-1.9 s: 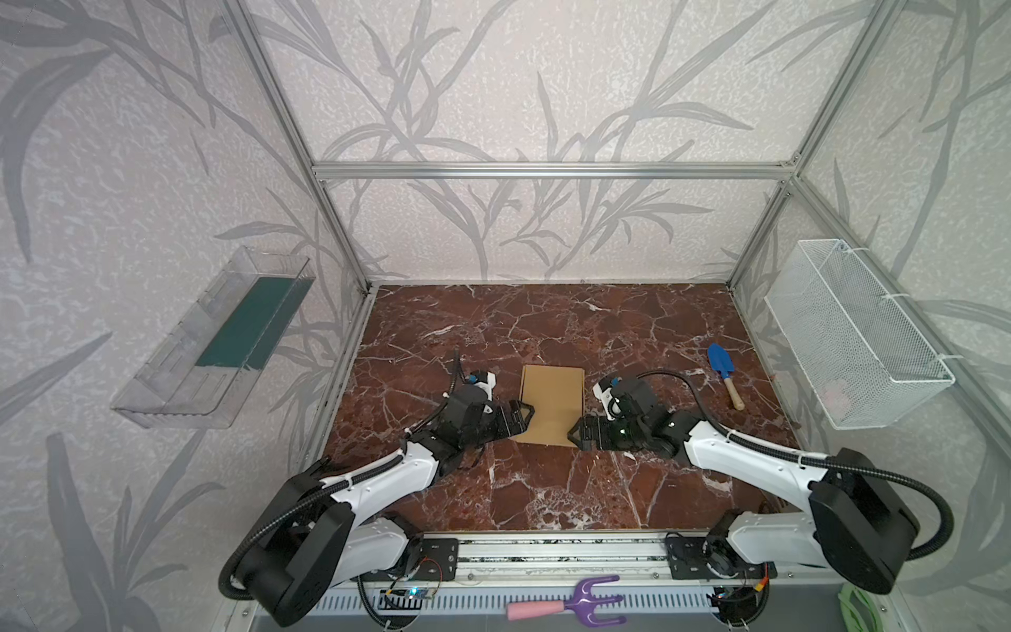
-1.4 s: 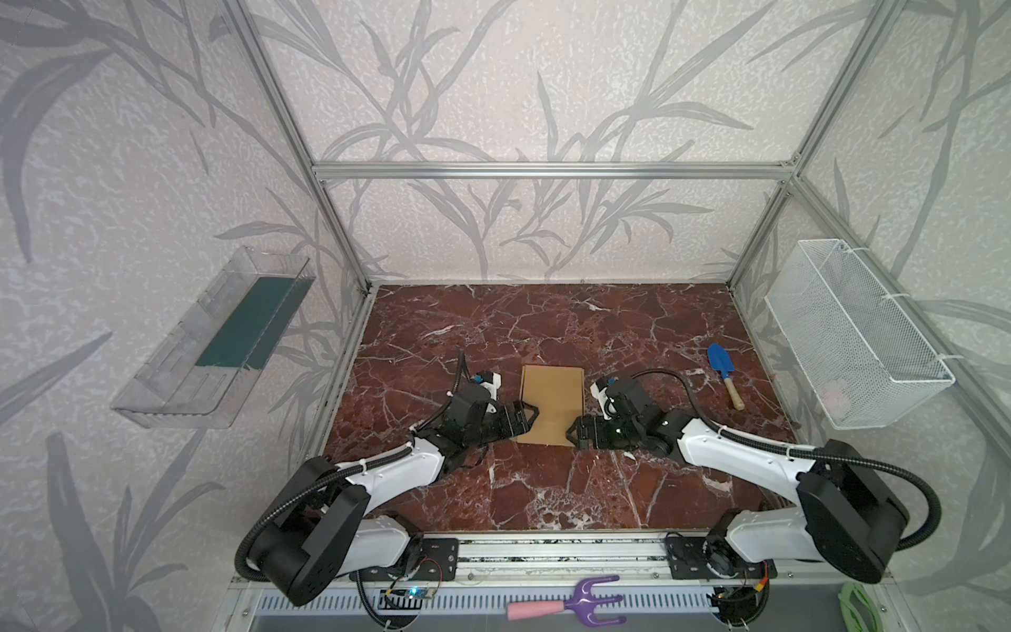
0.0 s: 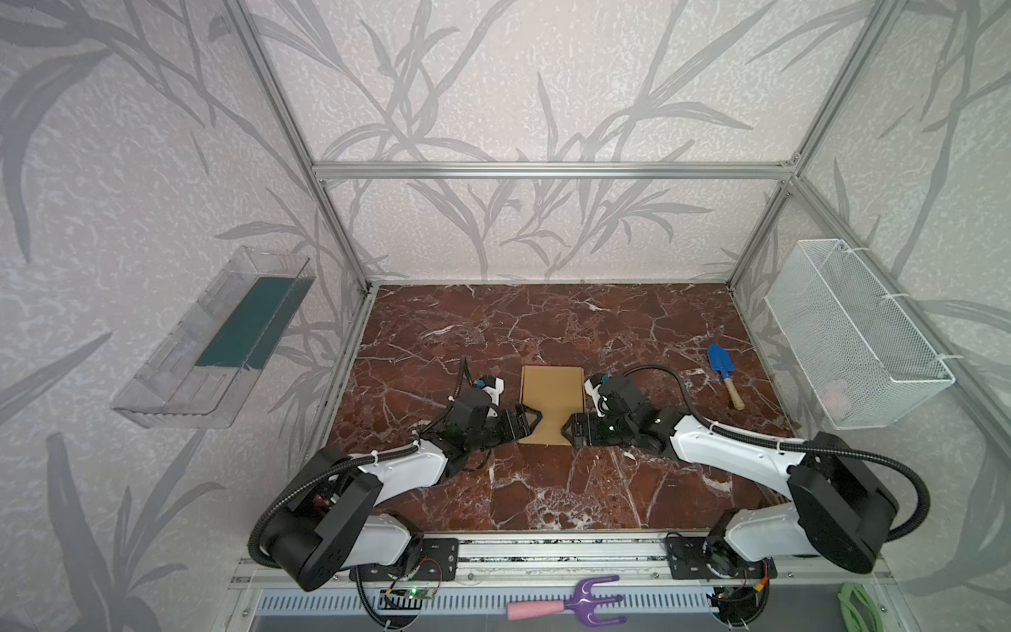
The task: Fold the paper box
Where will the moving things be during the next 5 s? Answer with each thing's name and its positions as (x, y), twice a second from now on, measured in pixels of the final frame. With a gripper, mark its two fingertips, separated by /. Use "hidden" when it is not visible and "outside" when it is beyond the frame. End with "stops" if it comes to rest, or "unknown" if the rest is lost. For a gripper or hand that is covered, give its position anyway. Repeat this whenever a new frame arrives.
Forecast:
robot's left gripper: (516, 426)/(541, 417) (520, 426)/(544, 417) (522, 426)/(545, 417) (523, 428)/(547, 418) (523, 430)/(546, 420) (522, 433)/(546, 423) (525, 434)/(548, 423) (526, 435)/(550, 424) (520, 435)/(545, 425) (511, 389)/(543, 383) (514, 355)/(547, 349)

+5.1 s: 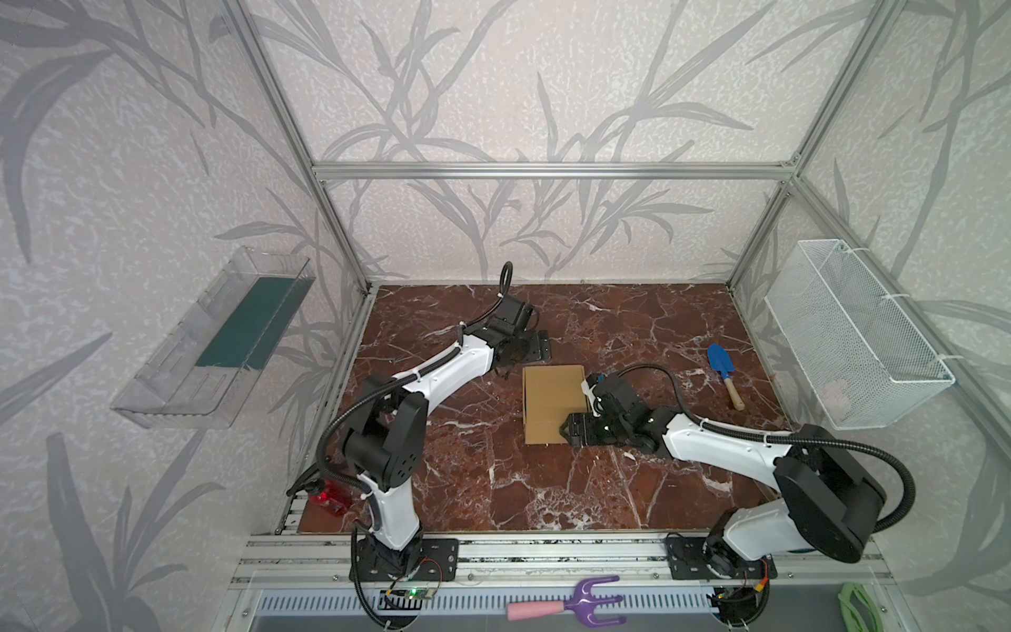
robot's left gripper: (516, 352)/(549, 347) (515, 367)/(547, 364) (516, 367)/(547, 365) (517, 366)/(548, 364) (516, 365)/(547, 362) (517, 343)/(549, 342) (515, 353)/(547, 354) (514, 358)/(545, 359) (512, 363)/(544, 365) stops

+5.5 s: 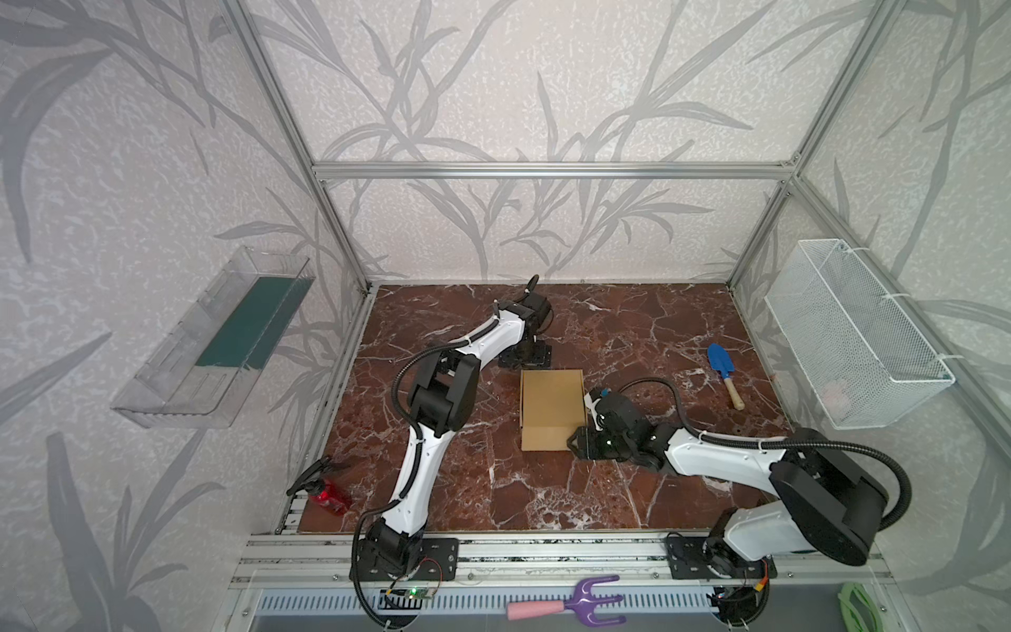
robot's right gripper: (569, 442)/(586, 442) (570, 441)/(587, 441) (572, 437)/(589, 437) (576, 435)/(593, 434) (583, 443)/(600, 443) (584, 444)/(602, 444) (568, 441)/(589, 436) (528, 466)/(553, 449) (522, 462)/(547, 444) (528, 461)/(552, 443) (529, 458)/(554, 439)

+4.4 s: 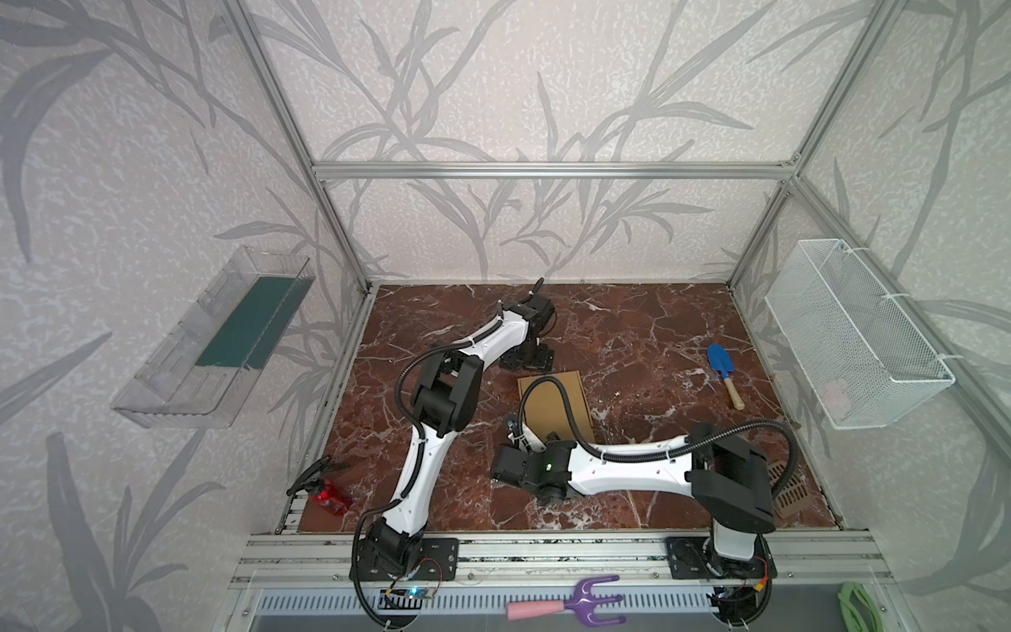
robot's left gripper: (515, 369)/(546, 374) (515, 369)/(546, 374) (515, 361)/(549, 364) (500, 369)/(537, 367) (497, 426)/(532, 420) (509, 434)/(541, 428) (516, 441)/(547, 435) (523, 448)/(553, 441) stops
robot's right gripper: (527, 462)/(551, 443) (530, 458)/(554, 440) (557, 427)/(586, 415) (580, 436)/(609, 428) (572, 439)/(601, 431) (571, 441)/(599, 433) (567, 443)/(593, 436) stops

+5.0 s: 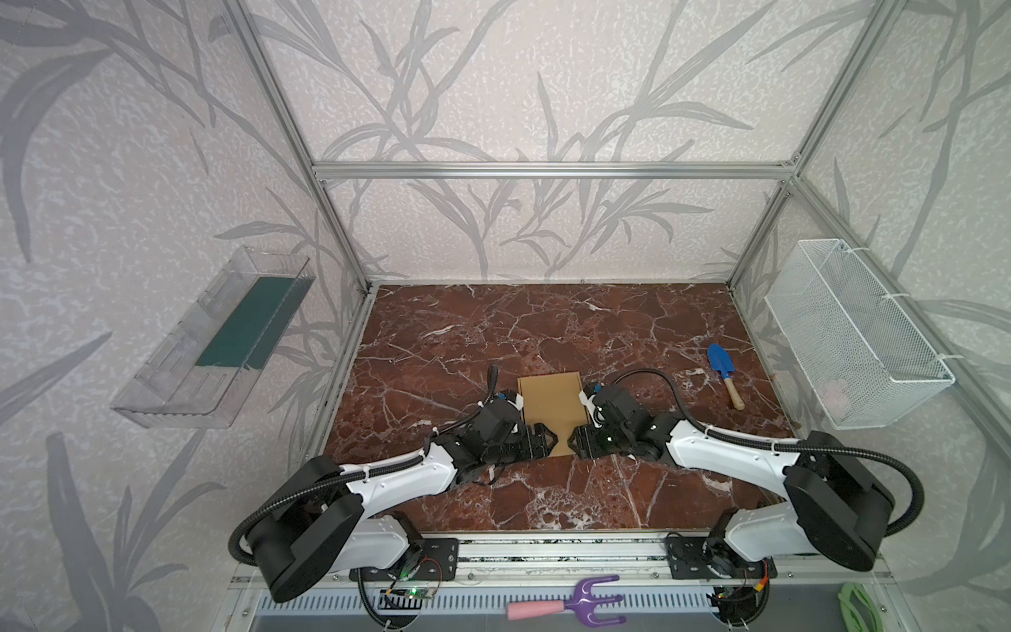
robot's left gripper: (527, 448)/(556, 441) (520, 451)/(550, 446) (515, 450)/(546, 445) (510, 444)/(542, 439) (497, 400)/(530, 391) (509, 366)/(543, 359) (509, 368)/(542, 363) (511, 371)/(543, 366) (512, 377)/(544, 373) stops
robot's right gripper: (569, 444)/(590, 439) (569, 444)/(590, 439) (570, 443)/(590, 439) (571, 442)/(591, 438) (577, 439)/(598, 435) (561, 450)/(579, 445) (543, 462)/(562, 455) stops

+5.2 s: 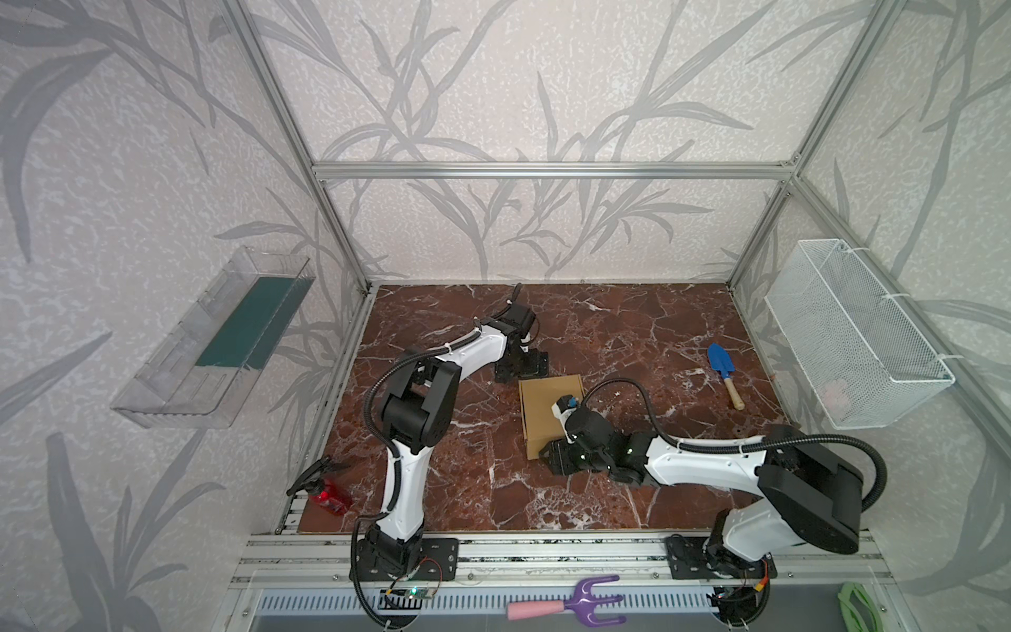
brown cardboard box: (554, 417) (555, 416) (560, 415) (563, 412) (567, 413) (570, 419) stops
robot's left gripper: (516, 379)/(548, 376) (518, 379)/(550, 376) (519, 380)/(552, 378) (521, 379)/(553, 377) (522, 382)/(554, 379) (524, 388)/(556, 387) (526, 395)/(559, 395) (529, 394)/(561, 394) (530, 395)/(563, 394) (533, 393)/(565, 392) (534, 386)/(565, 386)
robot's right gripper: (540, 454)/(560, 448) (543, 452)/(562, 446) (549, 453)/(568, 446) (556, 443)/(576, 436) (557, 444)/(578, 437) (567, 447)/(589, 444) (594, 456)/(618, 453) (606, 445)/(627, 445) (598, 444)/(618, 446) (593, 440)/(612, 442) (589, 434)/(608, 436)

